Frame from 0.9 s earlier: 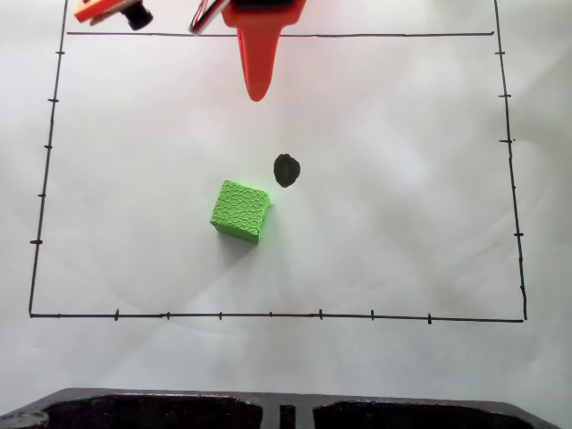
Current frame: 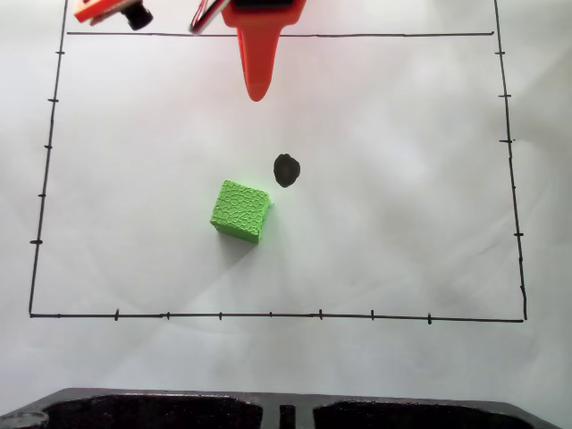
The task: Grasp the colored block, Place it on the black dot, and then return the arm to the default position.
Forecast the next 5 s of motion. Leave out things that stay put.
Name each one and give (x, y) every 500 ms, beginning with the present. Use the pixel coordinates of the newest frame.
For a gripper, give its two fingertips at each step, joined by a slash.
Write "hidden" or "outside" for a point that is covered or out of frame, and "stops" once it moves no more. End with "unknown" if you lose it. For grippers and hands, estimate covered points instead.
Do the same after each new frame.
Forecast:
green textured block: (240, 211) (240, 211) (240, 211) (240, 211) (240, 211) (240, 211) (240, 211) (240, 211) (243, 206) (271, 184) (293, 166)
gripper: (256, 105)/(256, 105) (256, 105)/(256, 105) (260, 100)/(260, 100) (245, 131)/(245, 131) (242, 161)/(234, 172) (251, 165)/(217, 227) (251, 174)/(218, 241) (264, 188)/(242, 241) (254, 196)/(242, 225) (291, 173)/(284, 205) (305, 151)/(302, 183)

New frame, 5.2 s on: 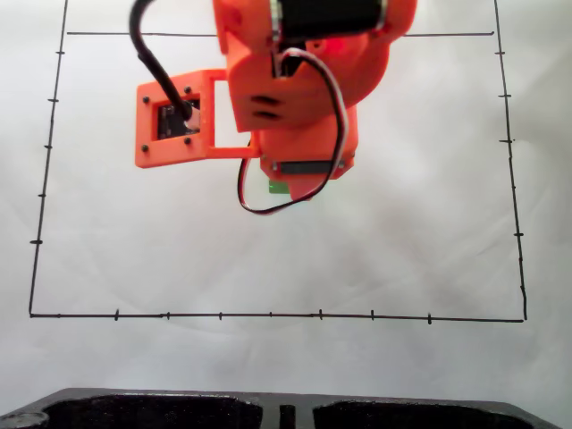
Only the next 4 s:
green textured block: (290, 164) (280, 162) stops
gripper: (302, 149)/(300, 182) (290, 143)/(288, 177) (288, 129)/(289, 219) (291, 71)/(314, 187) (262, 33)/(287, 104) (245, 47)/(247, 54) (243, 100)/(243, 100) (245, 110)/(245, 110) (241, 110)/(241, 110)

